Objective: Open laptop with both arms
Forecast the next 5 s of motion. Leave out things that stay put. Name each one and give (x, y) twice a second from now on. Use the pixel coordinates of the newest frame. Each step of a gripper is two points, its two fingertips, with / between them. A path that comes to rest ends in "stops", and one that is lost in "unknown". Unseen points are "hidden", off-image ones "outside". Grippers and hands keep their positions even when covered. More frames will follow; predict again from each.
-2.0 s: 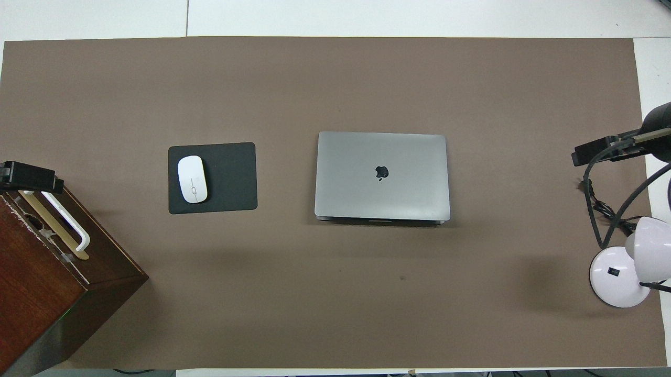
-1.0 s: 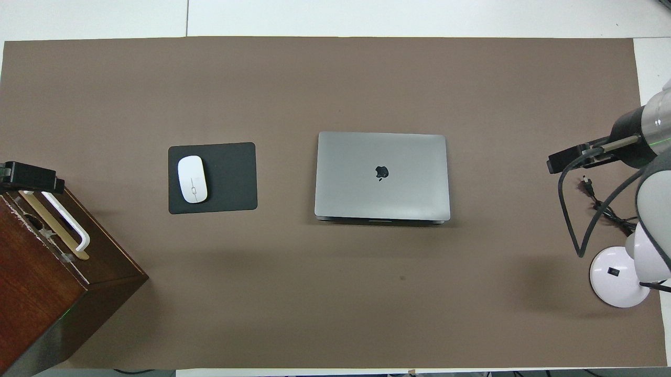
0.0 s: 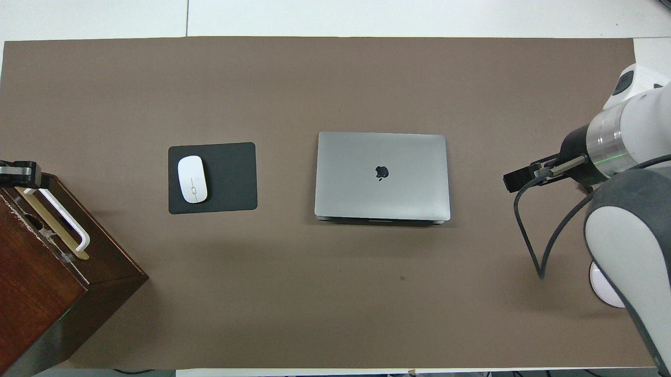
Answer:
robot's left gripper: (47, 182)/(36, 182) (40, 156)/(40, 156) (112, 152)/(111, 152) (189, 191)/(189, 191) (256, 218)/(256, 218) (285, 218)/(285, 218) (306, 233)/(305, 233) (322, 225)/(321, 225) (326, 216)/(325, 216) stops
robot's right gripper: (557, 167)/(509, 183) (525, 183)/(480, 203) (496, 201)/(454, 223) (476, 212)/(437, 235) (455, 219)/(420, 246) (441, 218)/(411, 249) (430, 223)/(406, 256) (423, 221)/(401, 254) stops

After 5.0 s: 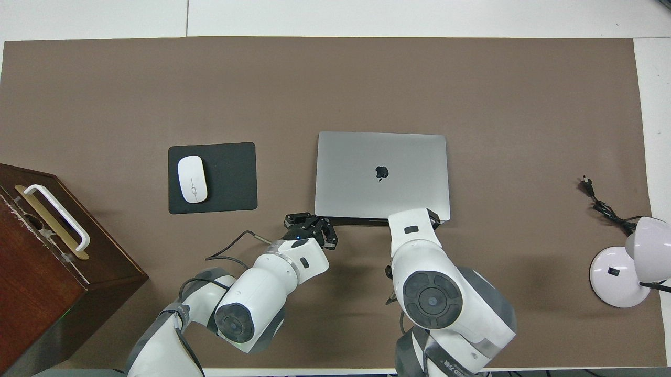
silver laptop: (383, 177) (383, 177) (383, 177) (383, 177) (383, 177) (383, 177) (383, 177) (384, 177) (385, 176) (384, 172) (386, 159)
robot's right gripper: (420, 221)/(398, 253) (411, 215)/(391, 247) (415, 204)/(394, 235) (413, 201)/(392, 233) (411, 199)/(390, 230) (413, 188)/(392, 219) (411, 185)/(389, 216) (409, 157)/(386, 190) (417, 124)/(391, 158) (431, 95)/(402, 131) (454, 67)/(422, 102)

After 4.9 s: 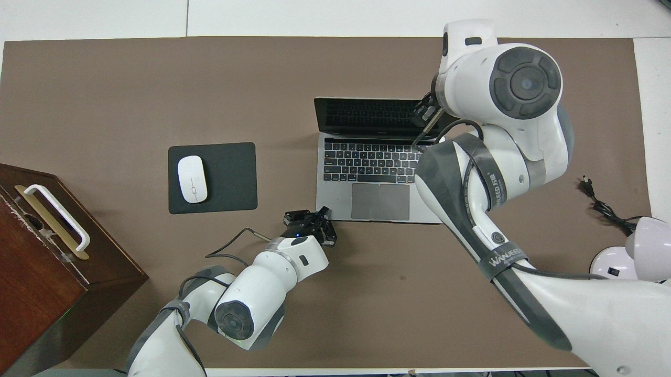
robot's left gripper: (327, 209)/(327, 209) (327, 209)/(327, 209) (327, 209)/(327, 209) (325, 202)/(324, 202) (303, 208)/(302, 208) (260, 226)/(233, 218) (189, 223)/(139, 212) (82, 221)/(28, 219) (20, 210)/outside (33, 193)/outside (28, 198)/outside
robot's right gripper: (451, 71)/(420, 106) (456, 59)/(423, 93) (453, 70)/(420, 100) (477, 84)/(440, 117) (527, 130)/(480, 153) (556, 165)/(504, 178) (570, 179)/(517, 188) (585, 171)/(531, 177) (594, 173)/(539, 170) (613, 170)/(555, 165) (614, 170)/(558, 165)

